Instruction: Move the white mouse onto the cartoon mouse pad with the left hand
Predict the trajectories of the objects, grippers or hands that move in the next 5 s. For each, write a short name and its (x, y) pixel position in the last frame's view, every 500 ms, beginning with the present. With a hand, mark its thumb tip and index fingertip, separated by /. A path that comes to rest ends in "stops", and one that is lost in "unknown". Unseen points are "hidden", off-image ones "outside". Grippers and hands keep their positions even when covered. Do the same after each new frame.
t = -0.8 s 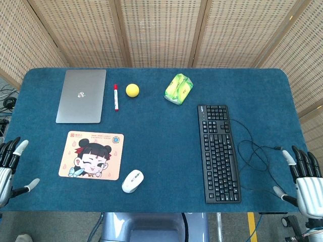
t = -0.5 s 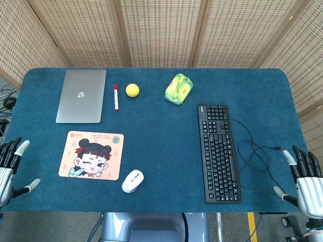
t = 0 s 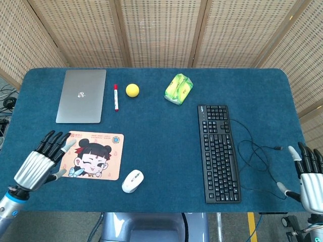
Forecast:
white computer mouse: (133, 181) (133, 181) (133, 181) (133, 181) (138, 182) (142, 183) (143, 182) (144, 182) (143, 180) (127, 171) (103, 164)
left robot hand: (65, 171)/(75, 141) (100, 171)/(121, 163) (119, 176)/(138, 172) (131, 181)/(150, 180) (140, 185)/(163, 185) (140, 186)/(164, 185) (138, 185)/(161, 186) (138, 185)/(158, 188) (137, 184)/(153, 187) (121, 176)/(137, 177) (98, 168)/(114, 168)
right robot hand: (279, 184)/(290, 147) (280, 179)/(291, 143) (282, 178)/(294, 142) (285, 178)/(300, 142) (288, 177)/(304, 141) (290, 177)/(307, 141) (290, 176)/(308, 141) (292, 176)/(310, 140) (293, 176)/(311, 140) (293, 176)/(311, 140) (292, 175)/(308, 140)

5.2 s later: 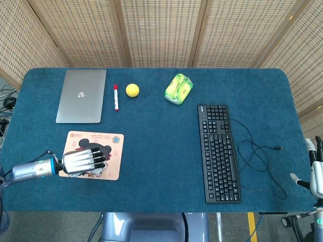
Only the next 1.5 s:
white computer mouse: (94, 162) (86, 159) (83, 157) (83, 157)
left robot hand: (88, 167)/(105, 166) (81, 164)/(97, 162) (79, 162)/(95, 160) (77, 161)/(97, 156)

